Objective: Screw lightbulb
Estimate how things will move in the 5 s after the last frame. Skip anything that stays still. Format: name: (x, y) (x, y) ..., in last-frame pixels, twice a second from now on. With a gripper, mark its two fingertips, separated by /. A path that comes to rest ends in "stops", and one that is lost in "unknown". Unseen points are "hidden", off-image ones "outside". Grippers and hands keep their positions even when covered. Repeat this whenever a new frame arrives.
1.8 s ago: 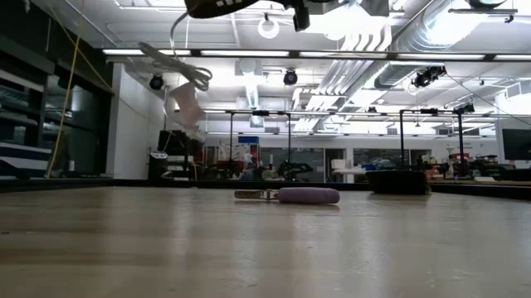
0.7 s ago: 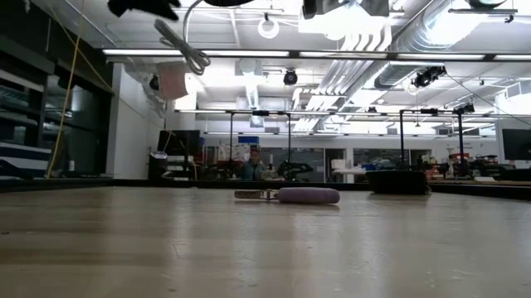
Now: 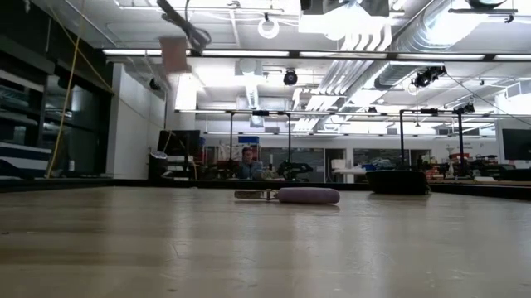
lamp with round wooden base and white cord: (181, 40) (187, 43) (181, 43) (178, 41) (189, 36) (191, 32) (166, 33) hidden (37, 29) (113, 39) (175, 41)
white lightbulb: hidden hidden hidden hidden hidden hidden (256, 33) hidden (236, 6) (233, 10) (237, 14)

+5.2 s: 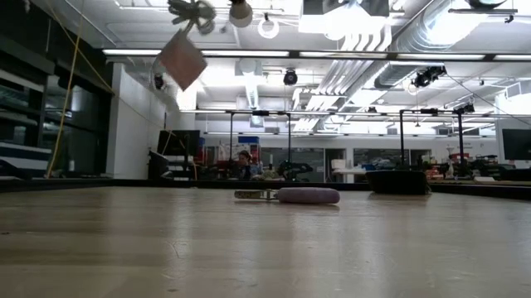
lamp with round wooden base and white cord: (189, 37) (195, 41) (216, 41) (222, 42) (220, 45) (221, 47) (173, 57) (139, 55) (133, 46) (144, 40) (141, 39)
white lightbulb: (241, 14) (237, 31) (248, 37) hidden hidden hidden (240, 70) (248, 49) (259, 21) (263, 5) (261, 11)
robot's left gripper: outside outside outside outside outside outside (173, 13)/(164, 9) (103, 22)/(84, 22) (105, 3)/(88, 8) (116, 3)/(100, 10) (111, 3)/(94, 8)
robot's right gripper: outside outside outside outside (239, 1)/(243, 5) outside/(241, 2) outside outside/(276, 10) outside/(287, 19) outside/(282, 9) outside/(291, 19)

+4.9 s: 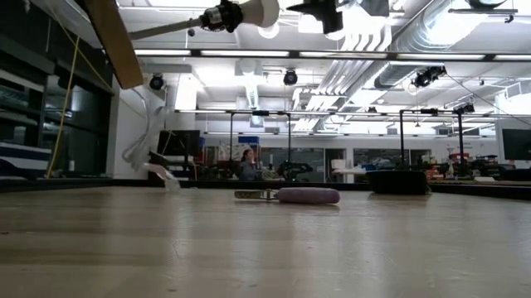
lamp with round wooden base and white cord: (141, 40) (140, 38) (142, 37) (147, 36) (151, 35) (152, 35) (158, 37) (162, 38) (156, 41) (137, 50) (133, 40)
white lightbulb: (260, 11) (263, 10) (266, 8) (270, 5) (274, 1) (274, 1) (276, 4) (276, 6) (271, 16) (264, 32) (264, 22)
robot's left gripper: (111, 3)/(94, 9) (103, 2)/(84, 6) outside/(91, 3) outside/(101, 6) outside/(106, 3) outside/(106, 1) (133, 4)/(117, 10) (136, 6)/(121, 13) outside (110, 15)/(92, 19) (107, 2)/(87, 5)
robot's right gripper: outside/(286, 9) outside/(282, 7) (283, 1)/(274, 2) outside outside/(270, 1) outside/(270, 1) outside/(276, 18) outside/(280, 18) outside/(273, 13) (301, 42)/(291, 43) (289, 44)/(275, 25)

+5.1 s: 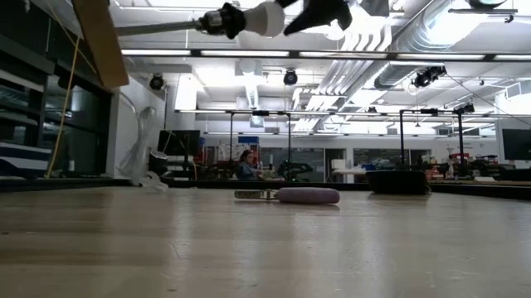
lamp with round wooden base and white cord: (133, 37) (134, 33) (112, 23) (107, 20) (122, 19) (168, 21) (215, 24) (244, 26) (249, 29) (255, 33) (243, 43)
white lightbulb: (264, 19) (265, 12) hidden hidden (253, 13) hidden hidden hidden hidden hidden hidden
robot's left gripper: outside outside outside outside outside outside outside outside outside outside (183, 25)/(175, 0)
robot's right gripper: (283, 34)/(271, 14) (274, 17)/outside (271, 3)/outside outside outside outside outside outside outside outside (249, 16)/(251, 10)

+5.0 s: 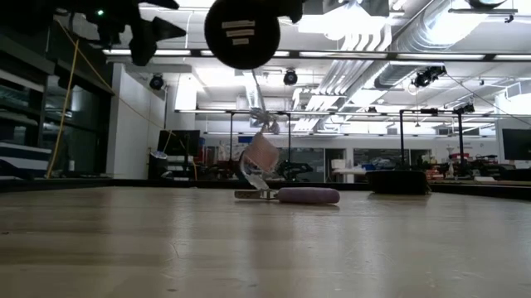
lamp with round wooden base and white cord: (243, 43) (236, 42) (234, 40) (235, 39) (227, 34) (193, 39) (162, 42) (159, 34) (158, 18) (161, 19) (163, 20)
white lightbulb: hidden hidden hidden hidden hidden hidden (259, 4) (251, 23) (251, 2) (254, 0) (256, 0)
robot's left gripper: (183, 25)/(175, 0) (204, 18)/outside (216, 16)/outside (217, 8)/outside (214, 8)/outside (172, 29)/(177, 17) (132, 26)/(139, 20) (127, 15)/(134, 13) outside outside outside
robot's right gripper: (249, 16)/(251, 10) (241, 13)/(242, 6) (241, 14)/(242, 6) (241, 14)/(241, 5) (247, 8)/outside outside outside outside/(306, 21) outside/(257, 10) outside/(261, 12) outside/(259, 8)

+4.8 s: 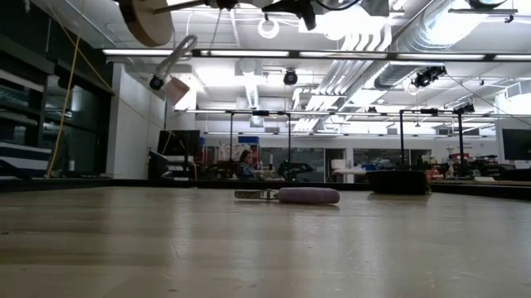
lamp with round wooden base and white cord: (163, 19) (162, 21) (162, 22) (160, 34) (158, 42) (158, 43) (157, 43) (156, 42) (158, 31) (159, 18) (162, 19)
robot's left gripper: outside outside outside (132, 14)/(139, 6) (126, 27)/(134, 19) (127, 26)/(135, 18) (126, 26)/(134, 19) (125, 25)/(133, 18) (128, 12)/(136, 8) outside outside
robot's right gripper: outside/(260, 10) outside/(257, 5) outside/(258, 2) (257, 3)/outside (259, 2)/outside outside outside outside outside outside outside

